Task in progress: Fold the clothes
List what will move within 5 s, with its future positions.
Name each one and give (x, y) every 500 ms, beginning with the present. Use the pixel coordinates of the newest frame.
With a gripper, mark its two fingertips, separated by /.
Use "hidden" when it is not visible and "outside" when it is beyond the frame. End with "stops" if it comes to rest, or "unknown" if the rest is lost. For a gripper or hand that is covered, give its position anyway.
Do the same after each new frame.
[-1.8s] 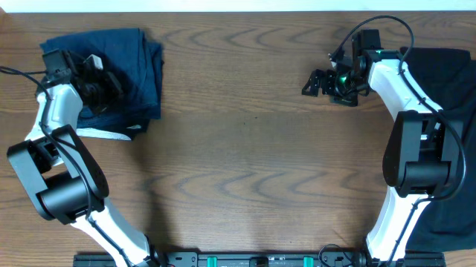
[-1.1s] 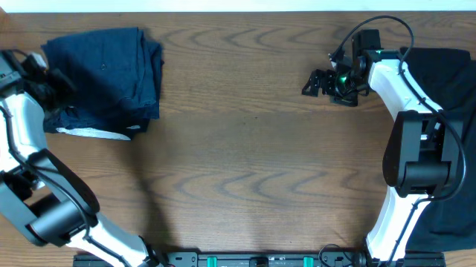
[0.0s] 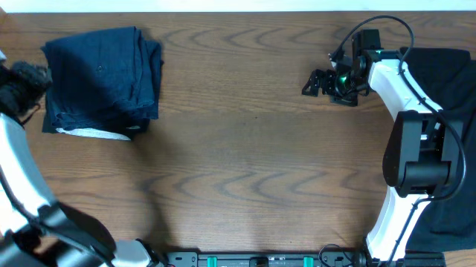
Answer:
robot's left gripper: (36, 78)/(46, 67) (37, 83)/(59, 55) stops
robot's right gripper: (304, 91)/(331, 100) (304, 91)/(331, 100) (304, 92)/(331, 100) (307, 51)/(343, 51) (366, 69)/(419, 68) (366, 123)/(412, 126) (365, 137)/(402, 144) (357, 142)/(392, 148) (352, 147)/(389, 149) stops

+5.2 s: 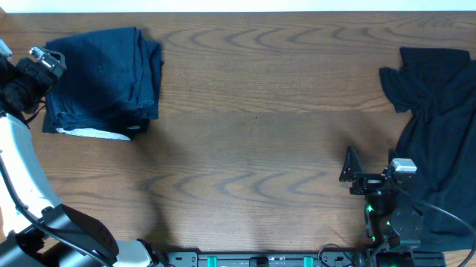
robot's left gripper: (37, 83)/(60, 55) (37, 83)/(60, 55) (60, 60)/(91, 38) (135, 46)/(176, 45) (143, 89)/(183, 89) (162, 127)/(195, 126) (152, 151)/(184, 147) (137, 158)/(170, 149) (137, 165)/(170, 156) (138, 155)/(174, 153) (138, 154)/(175, 155)

